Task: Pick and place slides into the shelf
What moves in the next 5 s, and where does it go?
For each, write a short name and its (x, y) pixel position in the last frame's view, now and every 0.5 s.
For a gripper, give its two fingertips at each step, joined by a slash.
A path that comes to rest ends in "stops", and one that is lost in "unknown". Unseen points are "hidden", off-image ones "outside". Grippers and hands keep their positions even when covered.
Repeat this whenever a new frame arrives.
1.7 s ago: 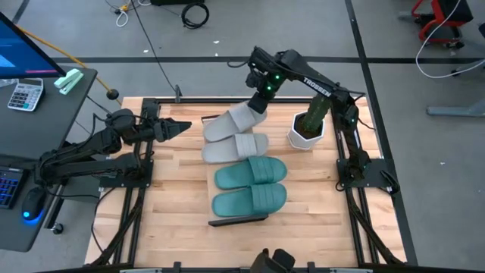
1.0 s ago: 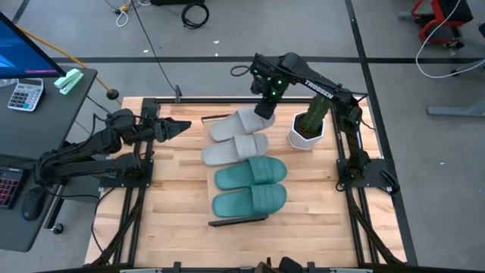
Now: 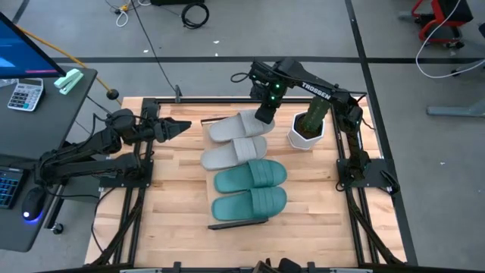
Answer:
gray slide sandal: (241, 125) (242, 125) (242, 126) (241, 129) (239, 133) (237, 132) (223, 128) (209, 136) (211, 141) (216, 145) (218, 145)
gray slide sandal: (234, 152) (234, 153) (234, 154) (232, 158) (231, 162) (231, 162) (231, 162) (231, 162) (233, 163) stops
teal slide sandal: (250, 176) (250, 176) (250, 177) (249, 180) (248, 185) (248, 186) (248, 187) (248, 187) (249, 188) stops
teal slide sandal: (249, 204) (249, 204) (249, 205) (249, 209) (248, 214) (248, 215) (248, 215) (248, 215) (249, 217) stops
wooden shelf with black ends: (233, 171) (233, 171) (233, 171) (232, 175) (231, 180) (230, 181) (230, 181) (230, 181) (232, 182) stops
robot's right gripper: (267, 118)/(268, 117) (268, 112)/(268, 112) (266, 109)/(267, 108) (264, 119)/(264, 118) (263, 120)/(263, 119) (259, 115)/(259, 114) (246, 111)/(247, 110) (227, 120)/(227, 119) (233, 128)/(233, 127) (240, 133)/(240, 133) (245, 133)/(245, 132)

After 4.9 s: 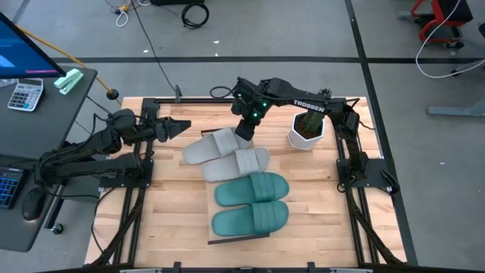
robot's right gripper: (244, 133)/(244, 133) (246, 133)/(246, 132) (248, 135)/(249, 133) (248, 133)/(248, 126) (233, 136)/(230, 128) (233, 140)/(232, 133) (238, 141)/(238, 141) (238, 136)/(237, 134) (237, 140)/(241, 134) (235, 142)/(240, 136) (236, 145)/(237, 144)

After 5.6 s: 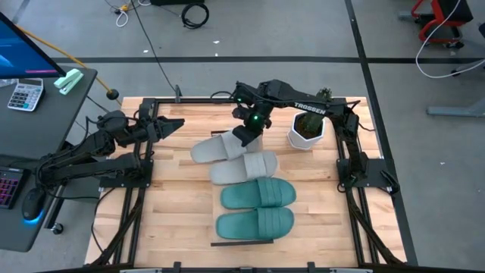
gray slide sandal: (225, 146) (224, 146) (220, 143) (227, 139) (232, 138) (230, 144) stops
robot's left gripper: (184, 120)/(184, 123) (184, 120)/(184, 123) (184, 120)/(184, 123) (184, 120)/(183, 123) (182, 117)/(181, 120) (182, 117)/(181, 120) (182, 117)/(181, 120) (181, 117)/(181, 120) (181, 117)/(181, 120) (181, 117)/(181, 120) (172, 109)/(173, 115)
robot's right gripper: (244, 147)/(244, 147) (240, 142)/(240, 142) (236, 138)/(236, 138) (239, 133)/(239, 133) (246, 137)/(246, 137) (246, 143)/(246, 143) (247, 148)/(247, 148) (246, 151)/(248, 150) (246, 150)/(251, 147) (241, 142)/(247, 137) (254, 127)/(254, 126)

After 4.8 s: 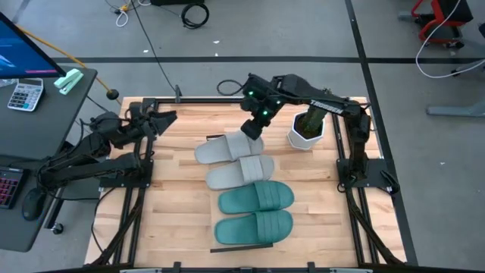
robot's left gripper: (177, 113)/(178, 117) (171, 108)/(173, 114) (171, 108)/(173, 113) (166, 101)/(168, 106) (163, 97)/(164, 101) (163, 97)/(164, 100) (163, 97)/(164, 100) (163, 97)/(164, 100) (162, 97)/(163, 99) (164, 99)/(165, 100) (168, 104)/(169, 107)
robot's right gripper: (247, 136)/(250, 132) (273, 136)/(273, 136) (284, 163)/(284, 163) (282, 167)/(282, 167) (293, 152)/(293, 152) (296, 152)/(296, 152) (300, 151)/(300, 151) (305, 150)/(305, 150) (302, 153)/(302, 153) (302, 160)/(302, 160) (299, 155)/(299, 155)

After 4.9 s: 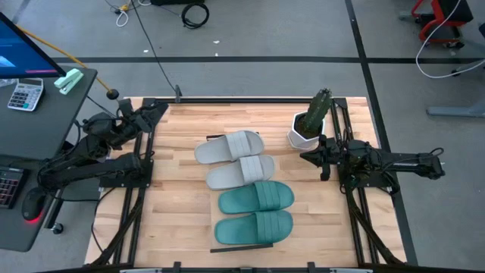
robot's left gripper: (167, 102)/(168, 104) (174, 115)/(175, 119) (182, 126)/(182, 127) (169, 135)/(169, 135) (169, 142)/(169, 142) (180, 152)/(180, 152) (189, 157)/(189, 157) stops

